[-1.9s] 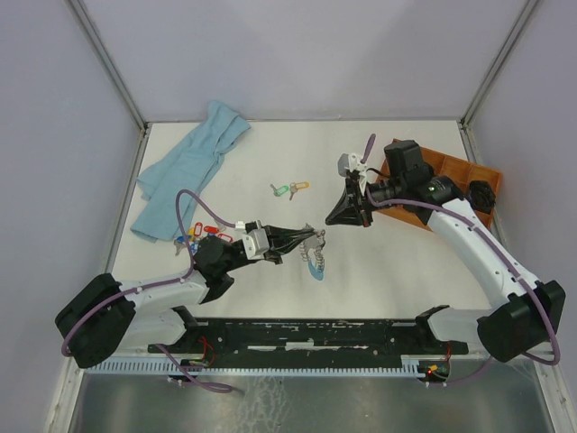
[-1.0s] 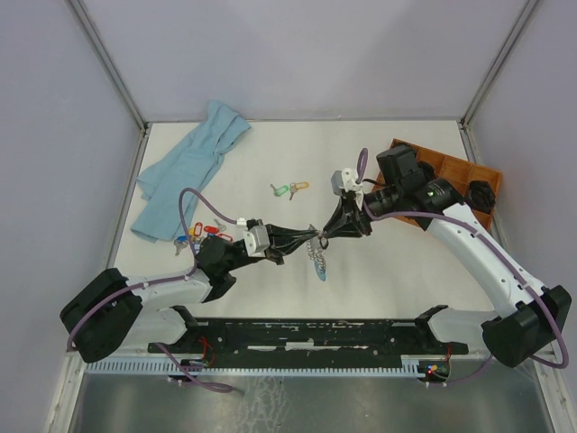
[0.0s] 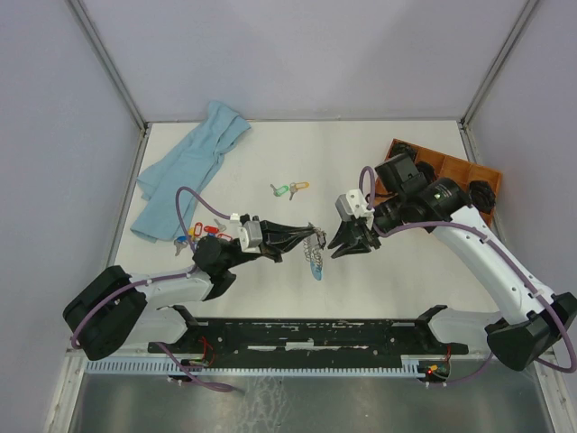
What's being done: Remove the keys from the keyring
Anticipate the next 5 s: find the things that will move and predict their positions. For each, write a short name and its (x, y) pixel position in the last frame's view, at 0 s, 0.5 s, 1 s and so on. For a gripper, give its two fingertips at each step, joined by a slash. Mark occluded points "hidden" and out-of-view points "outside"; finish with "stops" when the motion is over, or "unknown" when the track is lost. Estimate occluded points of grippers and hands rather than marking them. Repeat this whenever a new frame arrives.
metal keyring with blue handle and keys: (315, 253) (313, 253) (312, 253) (312, 253) (313, 255) (315, 258) (321, 260) (323, 253) (338, 250) (337, 253) (333, 256)
robot's left gripper: (314, 229)/(314, 229) (313, 232)/(313, 232) (314, 233)/(314, 233) (315, 233)/(315, 233) (315, 235)/(315, 235) (315, 235)/(315, 235) (310, 229)/(313, 242) (304, 224)/(310, 240) (311, 215)/(314, 223) (322, 222)/(324, 230) (329, 229)/(330, 234)
robot's right gripper: (332, 255)/(329, 247) (331, 231)/(330, 230) (323, 240)/(323, 240) (325, 235)/(325, 230) (321, 238)/(320, 230) (318, 236)/(318, 236) (323, 238)/(323, 238) (334, 228)/(334, 228) (341, 222)/(341, 222) (335, 224)/(335, 224) (334, 231)/(334, 231)

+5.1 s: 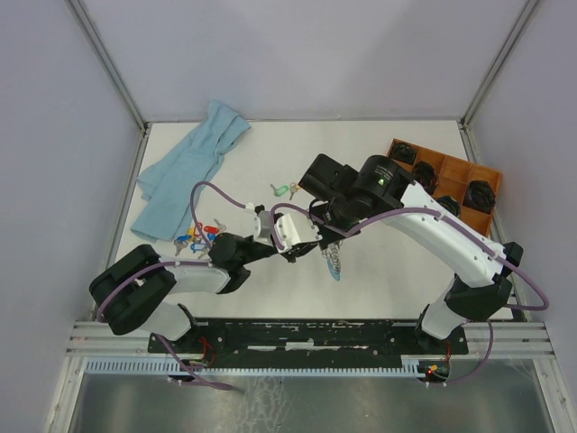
metal keyring with blue handle and keys: (332, 257) (335, 254) (333, 257) (332, 257) (330, 258) (329, 258) (322, 251) (314, 235) (306, 213) (305, 197) (302, 197)
robot's left gripper: (330, 230)/(330, 234) (330, 231)/(331, 232) (330, 229)/(330, 232) (330, 230)/(330, 232) (331, 232)/(331, 233) (331, 233)/(331, 233) (321, 231)/(321, 231) (305, 205)/(305, 205) (294, 181)/(294, 181) (291, 161)/(291, 161) (295, 162)/(295, 162)
robot's right gripper: (334, 232)/(334, 232) (333, 233)/(333, 233) (333, 233)/(333, 233) (333, 233)/(333, 233) (334, 233)/(334, 233) (334, 235)/(333, 231) (339, 218)/(338, 205) (317, 193)/(317, 184) (314, 176)/(313, 164) (308, 142)/(305, 132) (299, 158)/(296, 148)

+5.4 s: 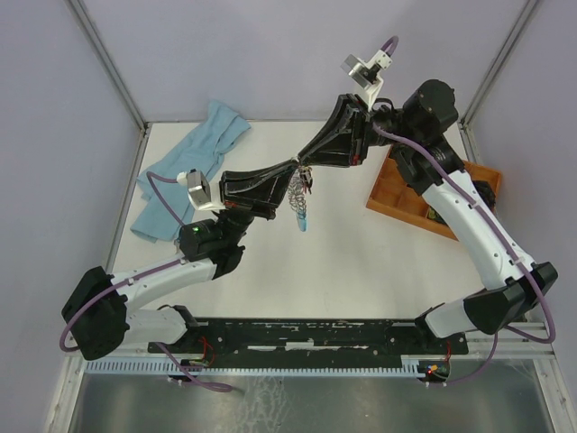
metal keyring with blue handle and keys: (299, 198) (304, 204) (314, 216) (351, 241) (346, 235) (347, 238) (348, 242) (346, 240) (342, 243) (331, 246) (326, 250)
robot's left gripper: (294, 162)/(294, 162) (297, 164)/(297, 165) (280, 181)/(287, 195) (304, 205)/(311, 220) (328, 220)/(332, 235) (337, 212)/(341, 221) (342, 212)/(343, 216) (345, 216)/(345, 216) (340, 218)/(340, 218) (328, 224)/(328, 224) (324, 229)/(324, 229)
robot's right gripper: (299, 156)/(298, 153) (304, 162)/(304, 162) (317, 183)/(317, 183) (352, 215)/(352, 215) (352, 210)/(352, 210) (348, 213)/(348, 213) (346, 214)/(346, 214) (345, 215)/(345, 215) (354, 218)/(351, 206) (357, 229)/(355, 215) (336, 218)/(334, 210)

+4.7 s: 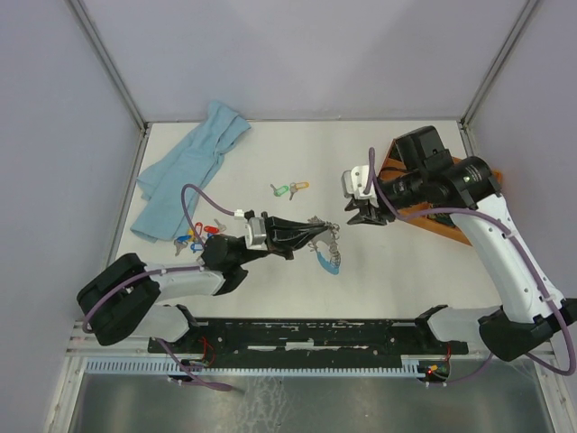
robot's right gripper: (348, 221)/(346, 210) (335, 221)/(332, 213) (335, 225)/(332, 217) (335, 228)/(332, 220) (334, 231)/(331, 224) (331, 229)/(331, 229) (330, 227)/(330, 227) (329, 224)/(329, 224) (329, 228)/(328, 222) (339, 221)/(338, 208) (345, 227)/(340, 199)

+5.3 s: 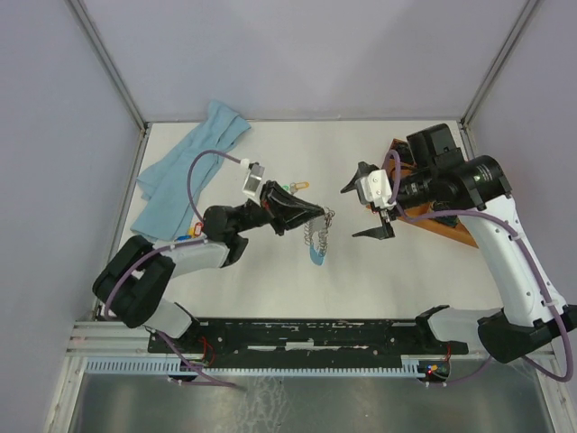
metal keyring with blue handle and keys: (317, 237) (326, 242) (325, 241) (326, 247) (328, 250) (337, 251) (333, 250) (334, 250) (335, 251) stops
robot's left gripper: (323, 210)/(323, 210) (337, 213)/(337, 213) (341, 218)/(341, 218) (348, 229)/(348, 229) (349, 231)/(349, 231) (352, 229)/(352, 229) (352, 229)/(352, 229) (353, 232)/(353, 232) stops
robot's right gripper: (353, 233)/(342, 192) (364, 224)/(350, 198) (355, 220)/(348, 210) (357, 233)/(351, 226) (356, 236)/(352, 230) (373, 227)/(360, 209) (368, 236)/(364, 229) (356, 223)/(354, 220) (356, 233)/(355, 231) (354, 234)/(354, 233) (355, 236)/(355, 236)

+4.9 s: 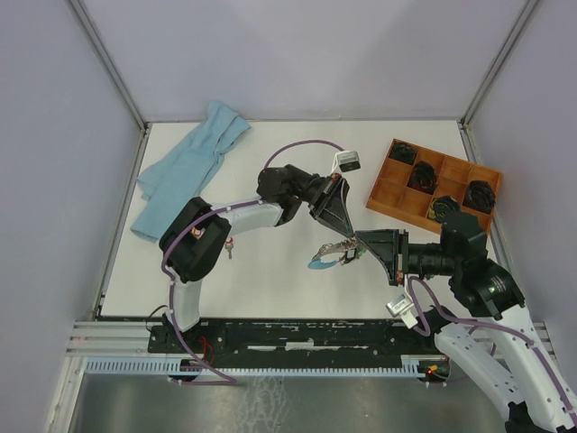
metal keyring with blue handle and keys: (335, 253) (340, 258) (360, 248) (361, 240) (343, 249) (336, 263) (340, 254) (339, 258) stops
robot's left gripper: (354, 235)/(354, 235) (353, 231)/(351, 226) (305, 195)/(302, 201) (304, 216)/(310, 232) (313, 224)/(318, 238) (324, 240)/(325, 246) (326, 247)/(327, 249) (334, 250)/(334, 253) (337, 249)/(337, 253) (335, 248)/(336, 252) (326, 248)/(328, 256)
robot's right gripper: (354, 235)/(354, 235) (359, 240)/(359, 240) (380, 237)/(380, 237) (375, 221)/(375, 221) (353, 230)/(353, 230) (343, 240)/(343, 240) (344, 242)/(344, 242) (344, 244)/(344, 244) stops

